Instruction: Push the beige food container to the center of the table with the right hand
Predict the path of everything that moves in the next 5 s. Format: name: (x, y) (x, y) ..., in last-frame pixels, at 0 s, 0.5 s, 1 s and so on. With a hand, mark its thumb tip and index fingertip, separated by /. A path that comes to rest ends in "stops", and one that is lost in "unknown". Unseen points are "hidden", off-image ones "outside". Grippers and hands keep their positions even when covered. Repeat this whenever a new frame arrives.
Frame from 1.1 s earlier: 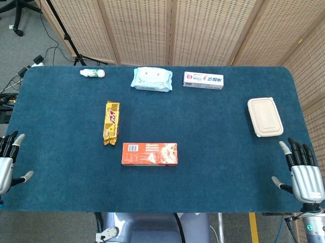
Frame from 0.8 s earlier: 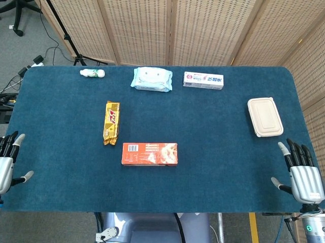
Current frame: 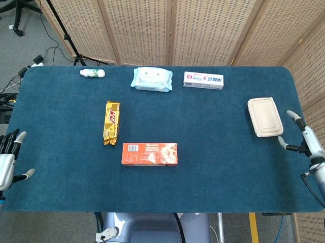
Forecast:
beige food container: (265, 117) (265, 117) (265, 117) (254, 117) (234, 117) (212, 122) (194, 129) (181, 132) (177, 132) stops
left robot hand: (34, 170)/(25, 133) (32, 168)/(22, 131) (29, 166)/(19, 129) (30, 166)/(18, 129) (28, 165)/(17, 128) (28, 165)/(16, 128) (27, 165)/(15, 128) (27, 165)/(15, 128) (28, 165)/(16, 128) (29, 166)/(17, 128) (30, 166)/(19, 129)
right robot hand: (279, 137)/(288, 111) (300, 121)/(298, 105) (288, 121)/(284, 108) (271, 120)/(265, 108) (247, 119)/(240, 108) (227, 118)/(218, 107) (208, 121)/(198, 111) (192, 118)/(181, 107) (198, 122)/(185, 112) (217, 134)/(200, 126) (240, 169)/(224, 162)

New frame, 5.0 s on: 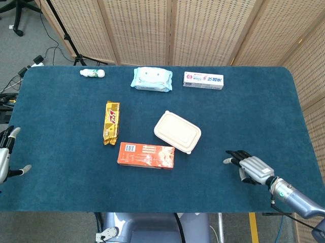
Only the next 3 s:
beige food container: (177, 132) (176, 132) (169, 127) (155, 120) (150, 117) stops
left robot hand: (30, 166)/(19, 129) (28, 165)/(17, 128) (27, 164)/(15, 127) (26, 164)/(13, 127) (25, 164)/(12, 127) (27, 166)/(15, 128) (32, 168)/(23, 131)
right robot hand: (240, 169)/(224, 162) (217, 159)/(204, 152) (199, 145)/(188, 138) (184, 137)/(174, 130) (185, 133)/(175, 126) (212, 138)/(204, 123) (247, 154)/(248, 119)

